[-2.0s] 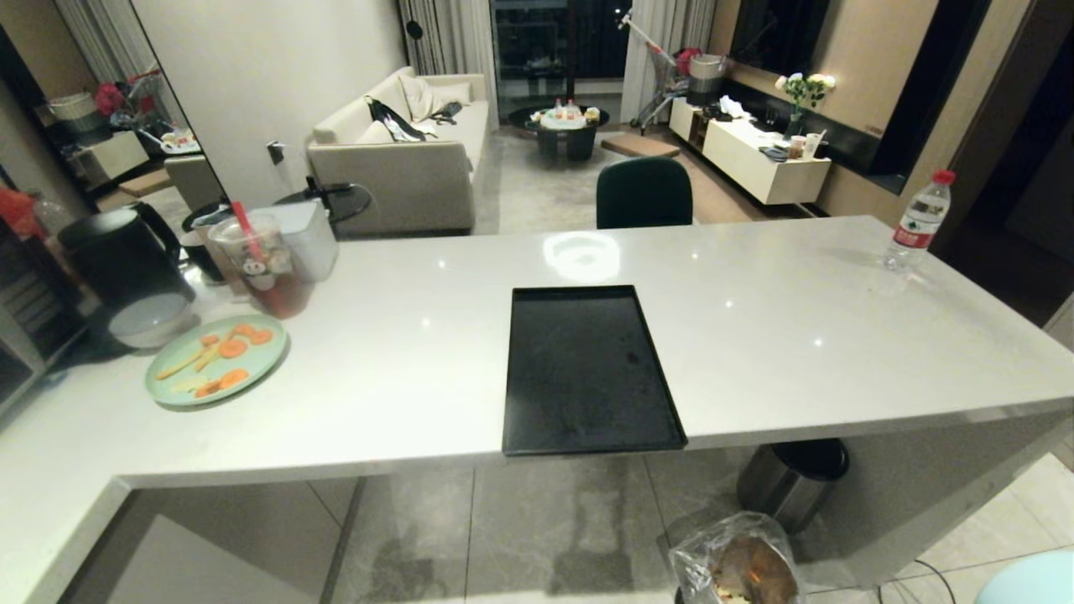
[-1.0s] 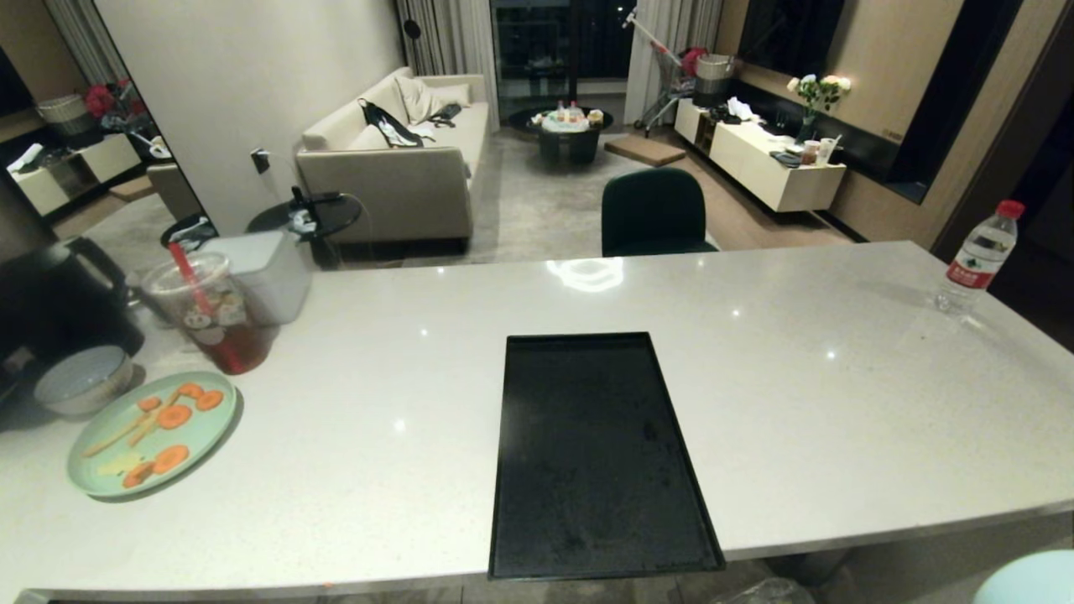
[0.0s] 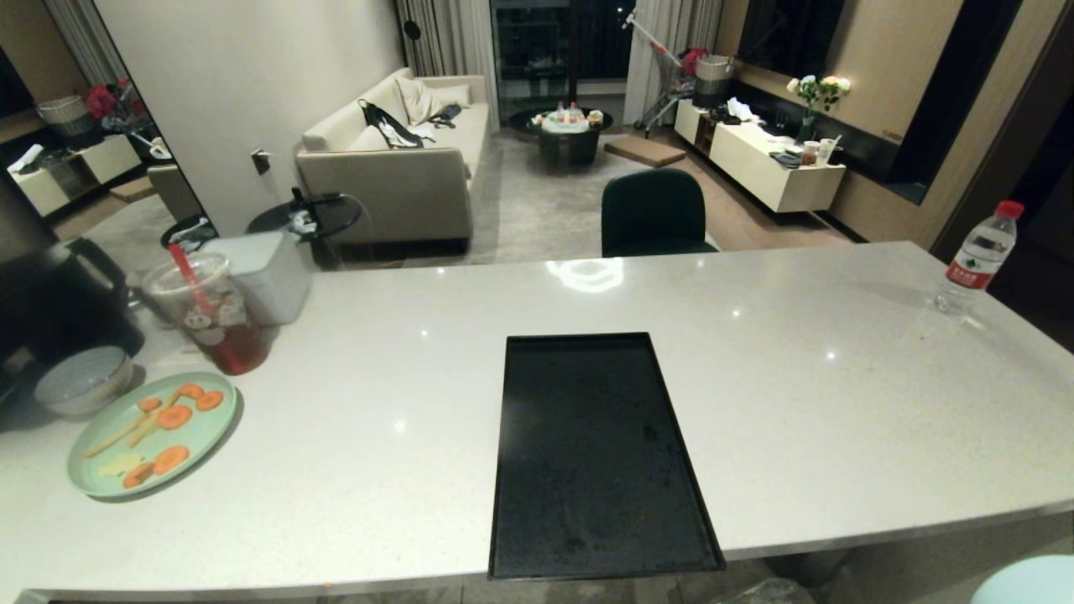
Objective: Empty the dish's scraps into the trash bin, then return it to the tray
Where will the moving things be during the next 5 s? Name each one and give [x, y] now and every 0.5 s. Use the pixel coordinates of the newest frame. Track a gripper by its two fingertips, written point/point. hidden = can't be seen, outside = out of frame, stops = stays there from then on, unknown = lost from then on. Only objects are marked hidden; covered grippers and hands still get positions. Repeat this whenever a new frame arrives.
light blue bowl: [1040, 599] [1027, 588] [1014, 570] [876, 380] [706, 358] [597, 368] [563, 393] [553, 415] [561, 433] stops
robot's right gripper: outside outside outside [904, 363]/[907, 363] [709, 328]/[712, 328] [631, 375]/[634, 376] [601, 398]/[604, 398] [592, 427]/[595, 428] [600, 436]/[604, 437] [580, 422]/[625, 434] [576, 391]/[644, 407]

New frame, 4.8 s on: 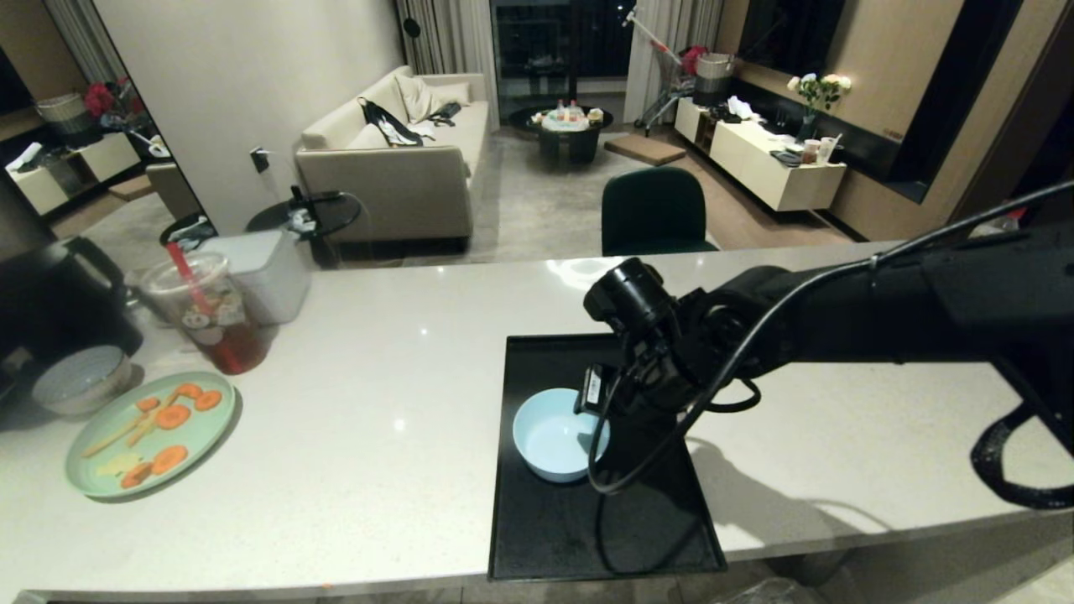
robot's right gripper: [576, 409]/[636, 424] [568, 359]/[649, 376] [642, 330]/[658, 332] [770, 343]/[773, 343] [985, 416]/[988, 417] [1023, 485]/[1026, 485] [1047, 546]/[1050, 546] outside outside outside outside

